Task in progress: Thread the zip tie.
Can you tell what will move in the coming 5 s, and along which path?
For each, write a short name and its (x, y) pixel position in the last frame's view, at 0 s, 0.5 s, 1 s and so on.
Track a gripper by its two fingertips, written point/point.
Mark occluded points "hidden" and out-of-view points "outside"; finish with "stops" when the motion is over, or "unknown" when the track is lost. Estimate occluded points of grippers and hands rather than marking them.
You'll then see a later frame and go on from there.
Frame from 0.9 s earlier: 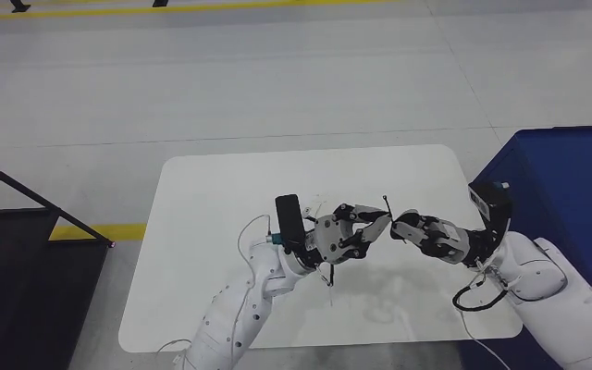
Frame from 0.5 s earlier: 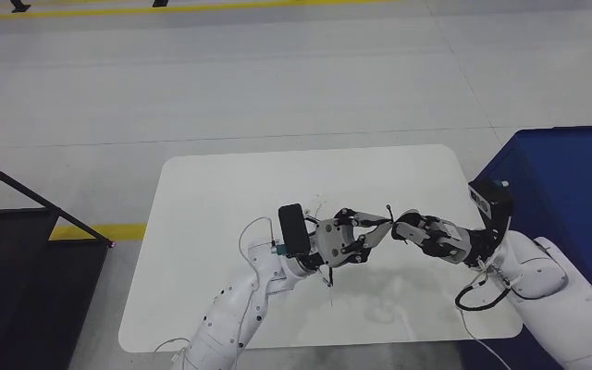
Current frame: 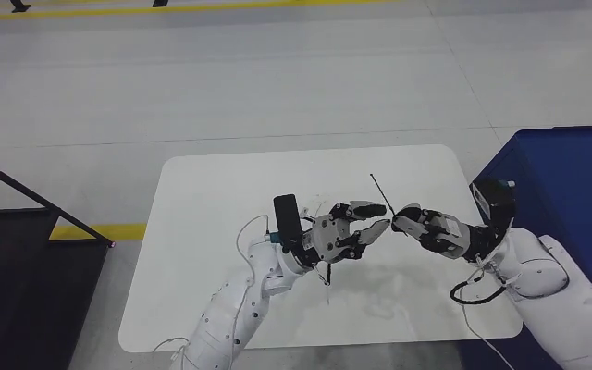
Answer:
black zip tie: (384, 196) (391, 179) (395, 165) (394, 158) (388, 162) (388, 162) (388, 163) (390, 164) (394, 167) (399, 169) (404, 180)
black zip tie: (401, 228) (410, 205) (416, 192) (417, 185) (412, 188) (412, 188) (412, 188) (413, 184) (416, 179) (419, 173) (425, 164)
robot's left gripper: (384, 204)/(391, 220) (345, 170)/(372, 245) (364, 179)/(408, 258) (363, 181)/(408, 247) (381, 181)/(404, 208) (394, 181)/(408, 196) (397, 181)/(403, 187) (398, 180)/(402, 185) (399, 180)/(399, 180) (400, 185)/(400, 185) (405, 198)/(406, 199)
robot's right gripper: (393, 220)/(392, 219) (401, 202)/(401, 202) (411, 176)/(411, 176) (405, 181)/(405, 181) (398, 186)/(398, 185) (398, 186)/(399, 185) (398, 186)/(399, 185) (398, 186)/(399, 185) (398, 186)/(398, 185) (407, 170)/(408, 170) (420, 154)/(421, 154)

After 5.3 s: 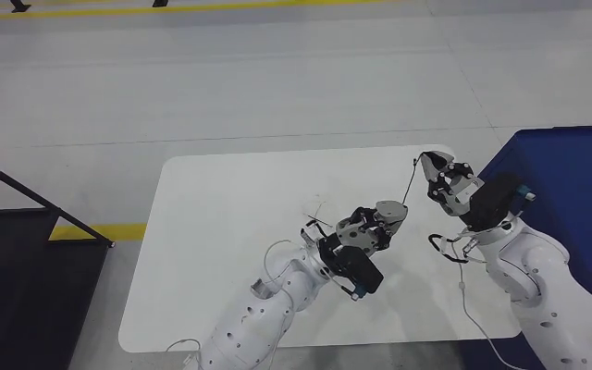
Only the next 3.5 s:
black zip tie: (408, 186) (400, 199) (392, 213) (387, 236) (384, 236) (354, 207) (321, 216) (318, 219)
black zip tie: (428, 159) (417, 177) (405, 195) (399, 219) (396, 220) (362, 195) (325, 207) (322, 213)
robot's left gripper: (408, 206)/(408, 206) (408, 215)/(409, 216) (365, 184)/(407, 237) (283, 161)/(335, 196) (283, 161)/(336, 197) (211, 154)/(288, 180) (209, 162)/(287, 188) (209, 162)/(287, 188)
robot's right gripper: (419, 154)/(420, 153) (413, 157)/(414, 157) (409, 164)/(409, 163) (381, 240)/(381, 240) (382, 242)/(382, 241) (351, 195)/(351, 195) (325, 201)/(326, 200) (325, 197)/(348, 149)

